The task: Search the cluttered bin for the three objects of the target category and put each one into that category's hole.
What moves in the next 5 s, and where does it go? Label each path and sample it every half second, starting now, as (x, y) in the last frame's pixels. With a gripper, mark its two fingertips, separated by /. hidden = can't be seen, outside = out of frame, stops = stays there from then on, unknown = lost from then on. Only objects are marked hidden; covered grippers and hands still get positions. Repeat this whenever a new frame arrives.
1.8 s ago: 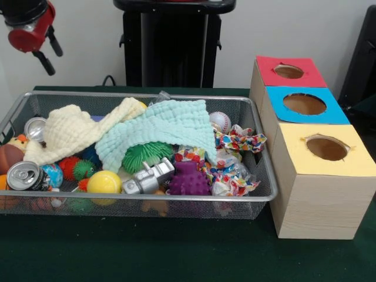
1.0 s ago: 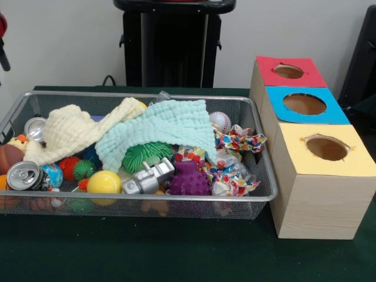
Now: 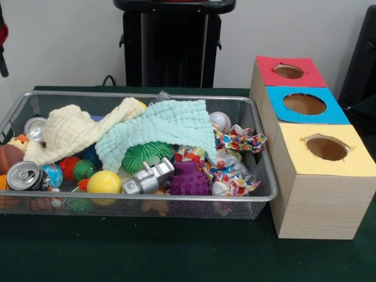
gripper: (3, 80)/outside (17, 85)/(12, 96) (36, 97)/(33, 109) (48, 111)/(46, 122) (42, 119)/(38, 131) (30, 123)/(25, 135) (29, 125)/(23, 137) (21, 120)/(15, 132) (5, 105)/outside outside (12, 103)/(4, 114)

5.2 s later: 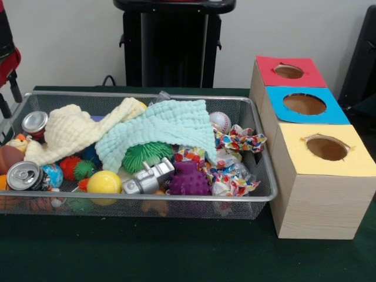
gripper: (18, 105)/(10, 117) (33, 112)/(27, 124) (45, 118)/(40, 131) (38, 124)/(31, 136) (26, 125)/(19, 138) (36, 130)/(29, 143) (45, 135)/(39, 148) (38, 138)/(31, 152) (34, 138)/(27, 151) stops

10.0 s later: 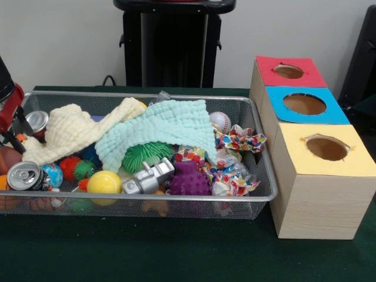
cream cloth: (78, 131) (78, 131) (76, 131) (76, 130) (68, 131) (48, 126) (44, 121) (45, 115) (68, 102) (88, 96) (92, 90)
gripper: (30, 139)/(25, 153) (29, 141)/(25, 151) (21, 148)/(21, 148) (21, 149)/(21, 149) (6, 139)/(6, 139) outside outside (24, 62)/(24, 62) (73, 41)/(73, 41) (98, 32)/(98, 32) (110, 25)/(110, 25)

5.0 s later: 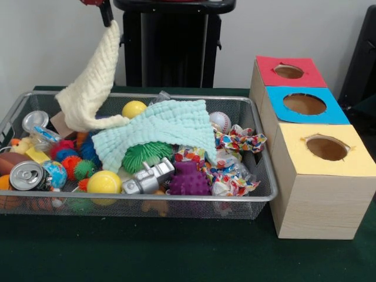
cream cloth: (92, 90) (103, 87) (102, 90) (104, 102) stops
gripper: (110, 25)/(110, 25) (117, 22)/(117, 22) (118, 25)/(116, 29) (123, 23)/(117, 33) (118, 26)/(111, 36) (78, 45)/(69, 54) (59, 63)/(50, 72) (55, 76)/(46, 86) (47, 93)/(39, 103) (42, 100)/(34, 112) (28, 105)/(20, 118)

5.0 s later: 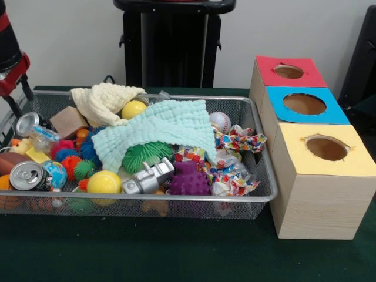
gripper: (28, 105)/(20, 118) (25, 110)/(18, 123) (24, 110)/(18, 123) (25, 113)/(18, 126) (22, 106)/(15, 119) outside outside (15, 77)/(8, 90) (29, 84)/(23, 97) (48, 102)/(44, 115) (53, 118)/(49, 131)

